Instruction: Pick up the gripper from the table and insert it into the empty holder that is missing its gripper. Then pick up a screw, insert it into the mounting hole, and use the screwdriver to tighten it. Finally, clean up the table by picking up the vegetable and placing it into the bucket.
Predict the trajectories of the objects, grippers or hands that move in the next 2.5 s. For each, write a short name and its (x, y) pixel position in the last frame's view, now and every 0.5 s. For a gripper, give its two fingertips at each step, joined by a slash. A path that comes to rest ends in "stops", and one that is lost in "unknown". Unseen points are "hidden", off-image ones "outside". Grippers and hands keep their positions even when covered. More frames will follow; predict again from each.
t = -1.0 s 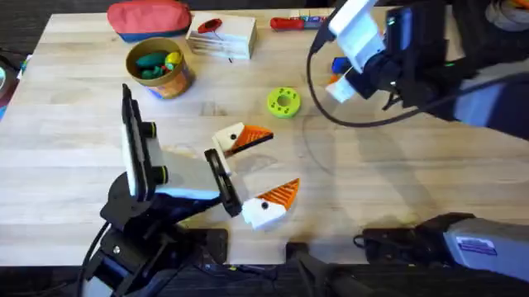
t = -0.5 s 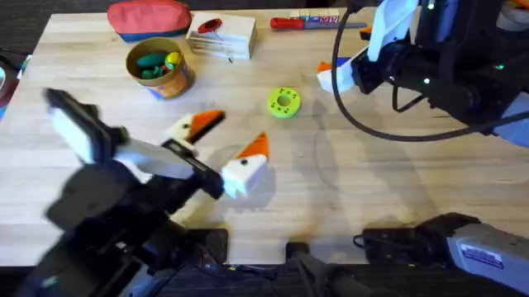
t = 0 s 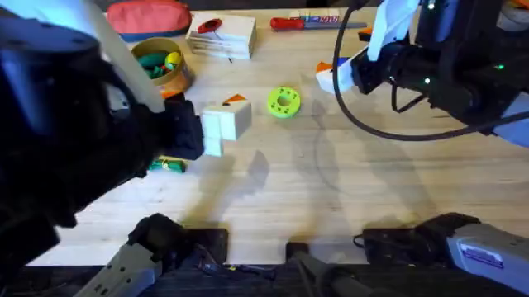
green toy vegetable bundle: (164, 165) (164, 165) (164, 165) (162, 159) (144, 107) (123, 44)
robot's left gripper: (190, 98)/(240, 99) (145, 162)/(178, 129) (158, 172)/(180, 139) (176, 161)/(176, 161) (157, 107)/(157, 107) (141, 41)/(141, 41)

